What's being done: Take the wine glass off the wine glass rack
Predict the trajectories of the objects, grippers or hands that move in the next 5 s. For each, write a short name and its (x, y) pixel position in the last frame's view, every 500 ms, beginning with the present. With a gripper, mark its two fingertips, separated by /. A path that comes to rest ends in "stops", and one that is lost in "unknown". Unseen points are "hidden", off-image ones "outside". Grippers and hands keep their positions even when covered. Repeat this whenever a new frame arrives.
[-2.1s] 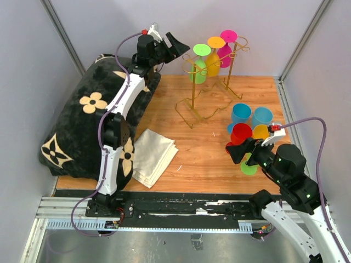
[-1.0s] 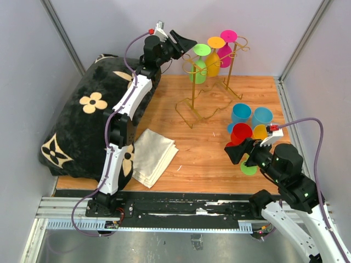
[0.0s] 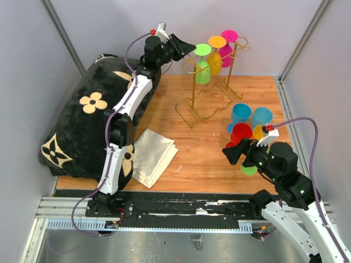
green wine glass: (203, 65) (203, 63) (202, 62) (199, 57) (198, 56) (197, 52) (192, 45) (178, 46) (166, 70) (175, 111) (185, 136)
robot's left gripper: (193, 48)/(195, 47) (194, 47)/(195, 46) (195, 46)/(195, 46) (194, 43)/(194, 43) (191, 41)/(191, 41) (190, 37)/(190, 37) (184, 32)/(184, 32) (172, 35)/(172, 35) (160, 57)/(161, 57) (174, 109)/(174, 109) (181, 129)/(181, 129)
robot's right gripper: (224, 148)/(240, 148) (224, 148)/(240, 148) (224, 148)/(240, 148) (224, 148)/(240, 148) (224, 148)/(240, 148) (225, 149)/(241, 148) (225, 149)/(241, 148) (225, 149)/(241, 148) (224, 146)/(239, 145) (211, 144)/(223, 140) (202, 146)/(207, 143)

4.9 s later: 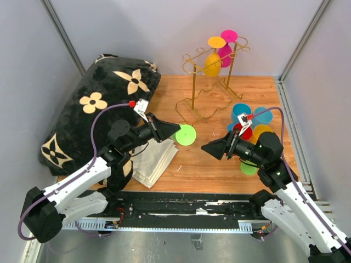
green wine glass: (184, 135) (190, 143) (192, 147) (195, 146) (195, 144) (195, 143) (189, 158) (188, 165) (189, 168) (191, 171) (192, 172)
robot's left gripper: (180, 126)/(180, 126) (184, 134)/(184, 135) (187, 139)/(187, 139) (189, 145)/(191, 148) (193, 151)/(194, 153) (195, 155)/(195, 155) (187, 179)/(187, 180) (181, 188)/(181, 189) (179, 192)/(179, 193) stops
robot's right gripper: (202, 146)/(208, 143) (199, 147)/(201, 145) (199, 146)/(199, 146) (200, 147)/(200, 147) (201, 147)/(201, 146) (200, 149)/(203, 147) (207, 146)/(218, 137) (200, 146)/(211, 139) (194, 154)/(199, 151) (194, 158)/(196, 156) (195, 160)/(196, 159)

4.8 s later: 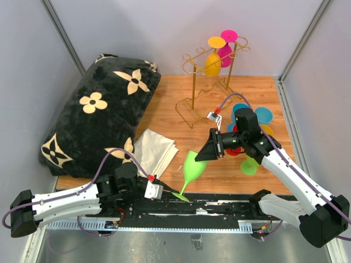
green wine glass: (191, 172) (192, 173) (195, 169) (206, 162) (220, 158) (228, 157) (229, 156) (231, 156) (234, 157) stops
robot's left gripper: (178, 193)/(178, 193) (178, 191)/(178, 191) (179, 181)/(179, 192) (176, 164)/(181, 186) (169, 150)/(184, 160) (167, 148)/(181, 156) (169, 150)/(183, 159) stops
robot's right gripper: (195, 159)/(196, 158) (196, 160)/(196, 160) (198, 160)/(198, 160) (206, 156)/(206, 156) (215, 154)/(215, 154) (222, 156)/(223, 155) (222, 154)/(223, 154) (225, 155)/(226, 154) (226, 154)/(227, 154) (227, 154)/(229, 154) (226, 149)/(232, 146)

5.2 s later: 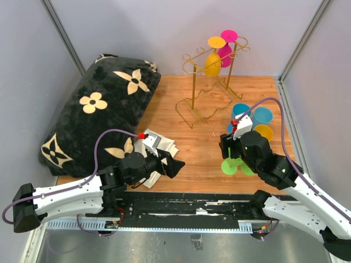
orange wine glass: (214, 58) (214, 58) (214, 58) (214, 58) (214, 58) (213, 58) (212, 58) (203, 64) (195, 69) stops
gold wire glass rack: (212, 82) (212, 82) (212, 82) (212, 82) (212, 82) (211, 82) (211, 83) (201, 87) (192, 91) stops
pink wine glass: (226, 49) (226, 49) (226, 49) (226, 49) (226, 49) (225, 49) (225, 50) (217, 56) (210, 62) stops
robot's left gripper: (169, 153)/(184, 161) (164, 154)/(179, 162) (160, 153)/(174, 161) (157, 153)/(172, 161) (155, 153)/(170, 160) (155, 154)/(170, 161) (155, 154)/(170, 161) (155, 154)/(170, 161) (152, 153)/(166, 159) (150, 152)/(165, 158) (153, 151)/(169, 158)
robot's right gripper: (220, 142)/(235, 137) (212, 104)/(234, 98) (190, 119)/(207, 115) (186, 122)/(202, 116) (182, 121)/(197, 112) (185, 122)/(199, 113) (184, 125)/(197, 115) (177, 129)/(188, 120) (165, 137)/(176, 126) (172, 134)/(186, 123) (194, 120)/(213, 112)

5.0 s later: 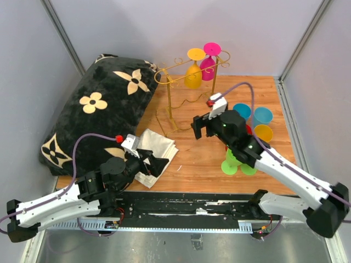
robot's left gripper: (152, 151)/(168, 158) (154, 142)/(171, 146) (148, 132)/(165, 134) (146, 131)/(164, 133) (145, 130)/(163, 132) (142, 130)/(160, 132) stops
robot's right gripper: (191, 123)/(210, 114) (214, 69)/(234, 70) (209, 51)/(221, 55) (205, 55)/(212, 58) (202, 56)/(207, 58) (202, 56)/(206, 58) (200, 55)/(204, 57) (201, 54)/(202, 55) (201, 55)/(201, 55) (201, 53)/(201, 54) (201, 52)/(201, 52)

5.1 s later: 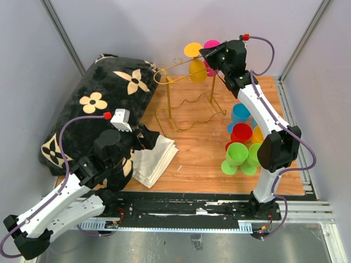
orange wine glass: (196, 63) (195, 61) (195, 59) (194, 60) (194, 61) (191, 56) (189, 51) (179, 51) (166, 51) (148, 63) (134, 80)
robot's left gripper: (140, 130)/(158, 131) (140, 129)/(158, 131) (140, 129)/(158, 130) (140, 129)/(158, 130) (141, 129)/(159, 130) (141, 129)/(159, 130) (140, 129)/(159, 130) (140, 129)/(158, 130) (138, 128)/(156, 128) (129, 124)/(145, 122) (120, 122)/(134, 118)
robot's right gripper: (201, 51)/(201, 51) (201, 48)/(202, 48) (200, 44)/(200, 44) (200, 43)/(201, 44) (197, 44)/(197, 44) (201, 43)/(201, 43) (196, 35)/(196, 36) (183, 36)/(184, 36) (170, 36)/(171, 36) (151, 44)/(151, 44) (134, 64)/(134, 65)

